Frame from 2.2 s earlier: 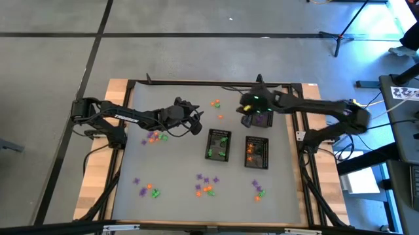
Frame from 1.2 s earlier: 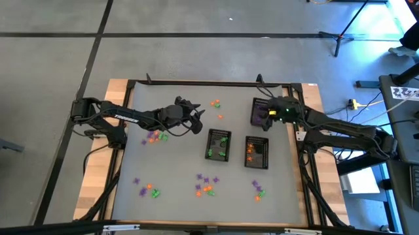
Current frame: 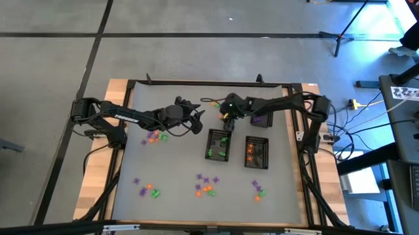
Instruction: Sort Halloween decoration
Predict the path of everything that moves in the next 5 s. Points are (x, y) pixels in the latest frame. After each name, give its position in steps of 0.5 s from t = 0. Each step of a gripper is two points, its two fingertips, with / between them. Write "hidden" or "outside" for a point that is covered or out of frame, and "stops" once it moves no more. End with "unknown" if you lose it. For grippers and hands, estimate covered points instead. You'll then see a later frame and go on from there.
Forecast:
orange toy pumpkin: (220, 116) (220, 116) (224, 113) (223, 113) (223, 113) (227, 113) (234, 113) (249, 137) (258, 151) stops
robot's right gripper: (221, 120)/(223, 114) (220, 120)/(220, 118) (229, 116)/(229, 116) (227, 119)/(228, 118) (224, 118)/(226, 114) (225, 116)/(225, 116) (234, 116)/(234, 116) (252, 138)/(252, 138) (256, 148)/(256, 145) (235, 124)/(237, 117) (224, 113)/(226, 107)

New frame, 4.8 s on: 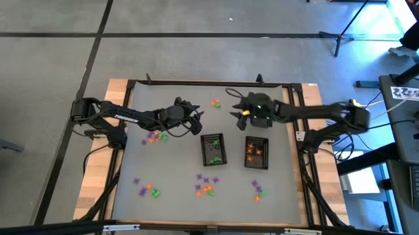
green toy figure: (217, 106) hidden hidden hidden hidden (217, 146) (217, 154) stops
robot's right gripper: (230, 114)/(232, 108) (217, 111)/(219, 106) (218, 107)/(221, 103) (221, 107)/(221, 106) (228, 120)/(228, 119) (221, 149)/(221, 147) (219, 150)/(218, 143) (222, 113)/(224, 106) (222, 100)/(224, 95) (217, 103)/(219, 98) (220, 105)/(221, 103)

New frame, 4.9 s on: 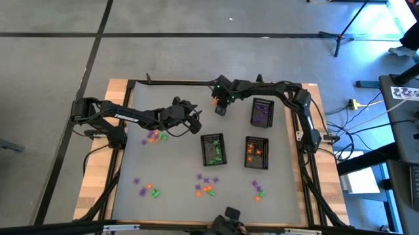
orange toy pumpkin: (216, 100) (225, 106) (234, 112) (242, 116) hidden hidden (260, 150) stops
orange toy pumpkin: (213, 102) (214, 103) (215, 104) (215, 105) (215, 105) (215, 105) (215, 105) (215, 105) (215, 105) (210, 108) (203, 113)
robot's left gripper: (198, 106)/(202, 111) (198, 107)/(202, 112) (197, 107)/(201, 112) (197, 108)/(201, 112) (198, 107)/(201, 112) (198, 107)/(202, 112) (199, 105)/(203, 110) (193, 106)/(196, 111) (186, 102)/(189, 108) stops
robot's right gripper: (219, 105)/(220, 102) (223, 107)/(223, 107) (227, 109)/(227, 109) (248, 126)/(248, 126) (259, 151)/(259, 150) (241, 134)/(242, 128) (234, 115)/(235, 110) (219, 111)/(220, 106) (216, 108)/(218, 103) (217, 109)/(218, 105) (220, 110)/(221, 109)

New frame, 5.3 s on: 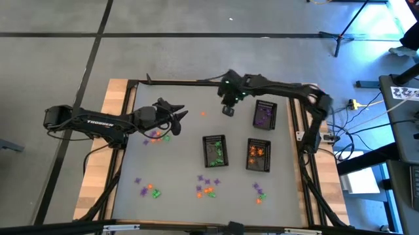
orange toy pumpkin: (203, 114) (203, 114) hidden hidden hidden hidden hidden (211, 113) (215, 114) stops
robot's left gripper: (185, 107)/(188, 111) (197, 106)/(201, 111) (200, 108)/(203, 112) (200, 114)/(203, 119) (202, 114)/(202, 115) (206, 114)/(206, 114) (206, 112)/(206, 112) (209, 113)/(209, 113) (214, 114)/(214, 114) stops
robot's right gripper: (222, 104)/(222, 103) (238, 109)/(238, 108) (240, 114)/(240, 113) (239, 114)/(240, 113) (240, 114)/(240, 114) (239, 114)/(239, 114) (223, 121)/(223, 120) (218, 120)/(218, 113) (215, 118)/(215, 112) (216, 116)/(217, 110) (219, 118)/(218, 113)

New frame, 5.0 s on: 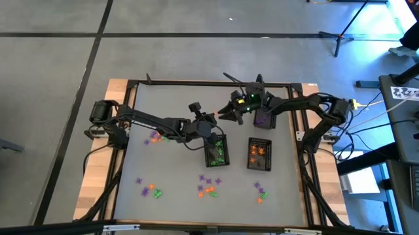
orange toy pumpkin: (216, 115) (217, 116) (218, 116) (217, 116) (217, 116) (218, 114) (226, 113) (242, 120) (252, 141) (253, 151) (253, 155)
robot's left gripper: (214, 114)/(214, 114) (216, 115)/(216, 115) (217, 116)/(217, 116) (215, 115)/(215, 115) (215, 116)/(215, 116) (213, 114)/(214, 117) (204, 111)/(207, 117) (198, 112)/(201, 117) (198, 111)/(201, 116) stops
robot's right gripper: (219, 118)/(218, 113) (218, 119)/(217, 115) (218, 119)/(216, 115) (218, 120)/(218, 119) (218, 118)/(218, 118) (219, 116)/(219, 116) (225, 116)/(225, 116) (245, 121)/(245, 121) (257, 149)/(257, 149) (258, 153)/(258, 148) (262, 164)/(263, 158)

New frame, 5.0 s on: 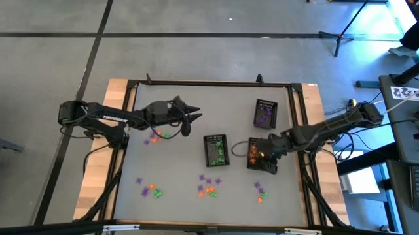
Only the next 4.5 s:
robot's right gripper: (262, 164)/(263, 158) (260, 190)/(260, 183) (265, 205)/(264, 198) (259, 207)/(259, 200) (259, 203)/(260, 197) (259, 203)/(261, 198) (253, 203)/(254, 202) (255, 208)/(257, 202) (258, 207)/(259, 203) (258, 202)/(258, 202)

